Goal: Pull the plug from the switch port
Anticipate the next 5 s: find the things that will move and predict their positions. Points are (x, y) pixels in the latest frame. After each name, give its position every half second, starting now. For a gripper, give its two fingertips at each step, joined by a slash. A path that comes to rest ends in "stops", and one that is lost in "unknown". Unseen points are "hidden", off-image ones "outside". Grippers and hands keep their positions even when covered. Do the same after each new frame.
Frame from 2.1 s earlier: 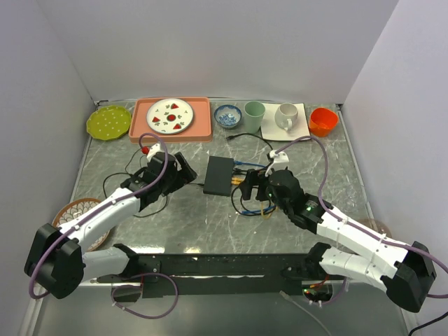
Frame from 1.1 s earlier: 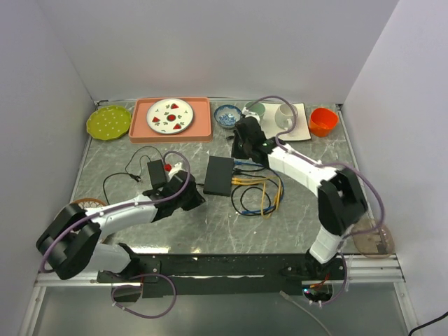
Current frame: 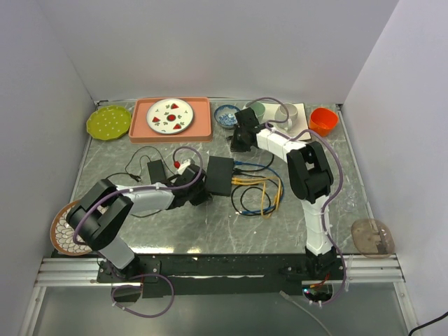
black network switch: (219, 176) (219, 176) (221, 179) (221, 180) (217, 179) (211, 181) (204, 183) (200, 184) (202, 184) (208, 181) (214, 177)
blue ethernet cable: (263, 190) (263, 190) (262, 200) (257, 208) (247, 213) (218, 221) (189, 230) (170, 235) (174, 235) (189, 232) (209, 227)
robot's left gripper: (210, 197)/(210, 197) (210, 196)/(210, 196) (211, 197)/(211, 197) (208, 198)/(209, 197) (200, 194)/(200, 193) (181, 171)/(182, 170) (180, 171)/(184, 167) (173, 175)/(181, 167) (180, 174)/(182, 172) (187, 173)/(189, 171) (191, 173)/(193, 170)
robot's right gripper: (232, 151)/(232, 151) (225, 157)/(225, 157) (232, 162)/(232, 162) (234, 166)/(234, 166) (233, 169)/(233, 169) (219, 184)/(219, 184) (222, 203)/(222, 203) (218, 210)/(219, 210) (222, 190)/(222, 190) (229, 186)/(229, 186) (235, 163)/(235, 163)

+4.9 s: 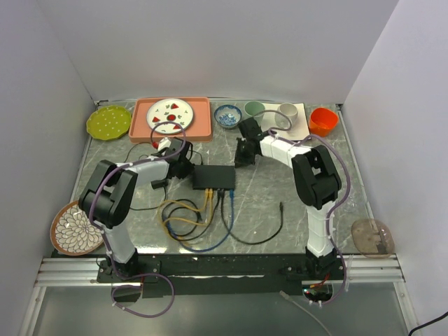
blue ethernet cable: (207, 228) (219, 225) stops
robot's left gripper: (190, 173)/(192, 171) (185, 169)/(195, 160) (194, 181)/(209, 169) (193, 178)/(208, 166) (207, 173)/(218, 167) (212, 177)/(221, 171) (203, 174)/(213, 167) (197, 174)/(207, 165) (212, 177)/(213, 177) stops
robot's right gripper: (234, 167)/(234, 167) (237, 153)/(246, 155) (234, 177)/(252, 179) (231, 181)/(245, 184) (246, 181)/(249, 182) (246, 177)/(246, 177) (236, 175)/(236, 175) (238, 173)/(243, 175) (234, 186)/(242, 191) (231, 184)/(237, 189) (233, 182)/(237, 185)

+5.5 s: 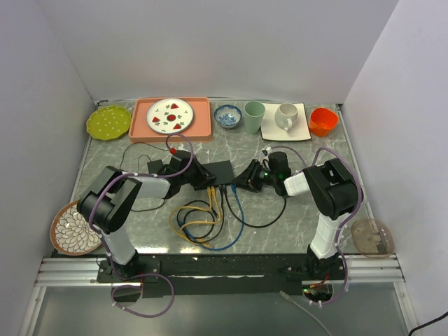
robot's left gripper: (214, 176)/(214, 176) (214, 176)/(214, 176) (214, 176)/(214, 176) (214, 176)/(214, 176) (214, 176)/(214, 176) (214, 176)/(214, 176) (214, 176)/(214, 176) (214, 177)/(214, 176) (214, 177)/(214, 177) (219, 181)/(221, 179) (223, 183)/(226, 181)

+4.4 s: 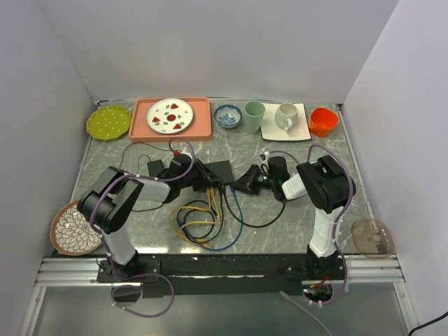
robot's left gripper: (218, 180)/(220, 178) (223, 183)/(225, 181) (226, 182)/(228, 180) (226, 181)/(228, 178) (227, 183)/(233, 179) (228, 184)/(234, 179) (223, 187)/(230, 183) (227, 189)/(233, 185) (227, 189)/(233, 185) (227, 190)/(233, 185) (219, 175)/(225, 171)

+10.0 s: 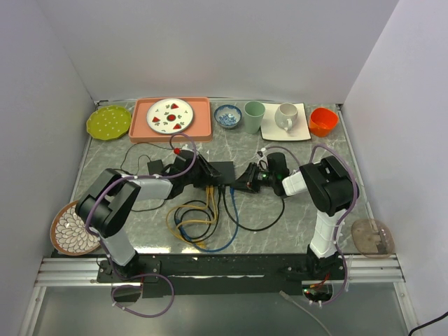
blue ethernet cable: (212, 226) (211, 226) (211, 226) (211, 226) (210, 228) (217, 230) (243, 204) (251, 204) stops
robot's left gripper: (216, 179)/(221, 174) (223, 180)/(228, 176) (224, 179)/(229, 175) (229, 183)/(234, 178) (230, 181)/(235, 176) (219, 175)/(224, 170) (211, 174)/(217, 169) (208, 181)/(214, 176) (202, 190)/(208, 185) (200, 197)/(206, 192) (201, 196)/(207, 191)
robot's right gripper: (231, 187)/(233, 188) (232, 188)/(232, 188) (231, 188)/(231, 189) (231, 188)/(232, 189) (230, 193)/(230, 193) (244, 195)/(244, 195) (282, 153)/(283, 154) (296, 153)/(307, 157) (274, 187)/(285, 190) (267, 198)/(275, 200) (266, 200)/(275, 203)

